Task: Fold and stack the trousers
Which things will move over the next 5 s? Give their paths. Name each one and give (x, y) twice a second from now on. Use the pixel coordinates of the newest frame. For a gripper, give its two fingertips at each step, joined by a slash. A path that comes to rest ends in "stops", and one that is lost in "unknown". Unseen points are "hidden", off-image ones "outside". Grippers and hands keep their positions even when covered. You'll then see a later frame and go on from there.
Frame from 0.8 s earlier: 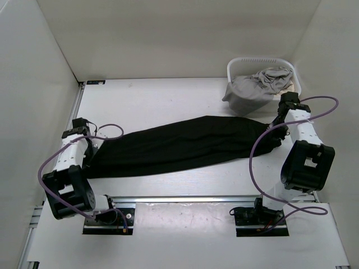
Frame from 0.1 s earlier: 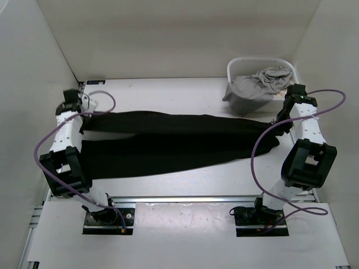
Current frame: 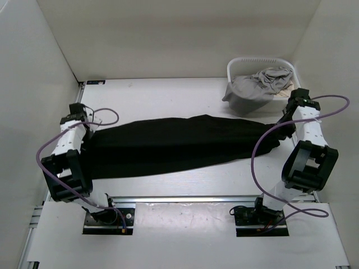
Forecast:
black trousers: (179, 146) (189, 152) (189, 152) (188, 152) (193, 153) (185, 157) (178, 157) (174, 156) stops
robot's left gripper: (76, 150)/(76, 150) (80, 186)/(83, 187) (68, 176)/(80, 181) (72, 177)/(84, 179) (85, 164)/(96, 166) (103, 161)/(112, 165) (103, 161)/(112, 164) (101, 156)/(111, 160) (95, 131)/(107, 136) (125, 119)/(136, 126) (152, 149)/(160, 156)
robot's right gripper: (278, 138)/(278, 138) (273, 155)/(277, 160) (265, 147)/(277, 161) (269, 145)/(273, 150) (285, 142)/(286, 143) (234, 133)/(236, 133) (188, 150)/(189, 150) (149, 160)/(165, 156) (188, 150)/(200, 150) (227, 145)/(243, 153) (226, 153)/(228, 154)

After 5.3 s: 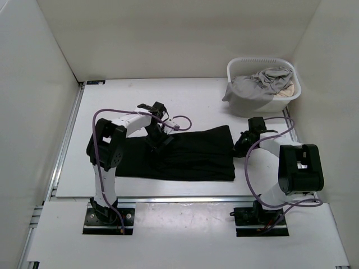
black trousers: (174, 156) (206, 151) (203, 152) (182, 153) (177, 155) (175, 155) (175, 154) (175, 154) (174, 150) (173, 146) (173, 146)
robot's left gripper: (153, 151)/(161, 158) (144, 142)/(155, 152) (147, 152)/(158, 159) (158, 158)/(158, 158) (151, 156)/(156, 157) (126, 132)/(137, 138) (166, 141)/(170, 157) (172, 149)/(172, 149) (158, 117)/(159, 117) (141, 118)/(152, 124) (92, 122)/(110, 125)
robot's right gripper: (230, 155)/(230, 155) (253, 132)/(253, 132) (205, 136)/(205, 136) (170, 141)/(170, 141) (151, 147)/(159, 146) (147, 143)/(164, 138) (204, 156)/(222, 160) (198, 163)/(210, 168) (199, 166)/(199, 166) (193, 159)/(209, 163) (238, 120)/(258, 129)

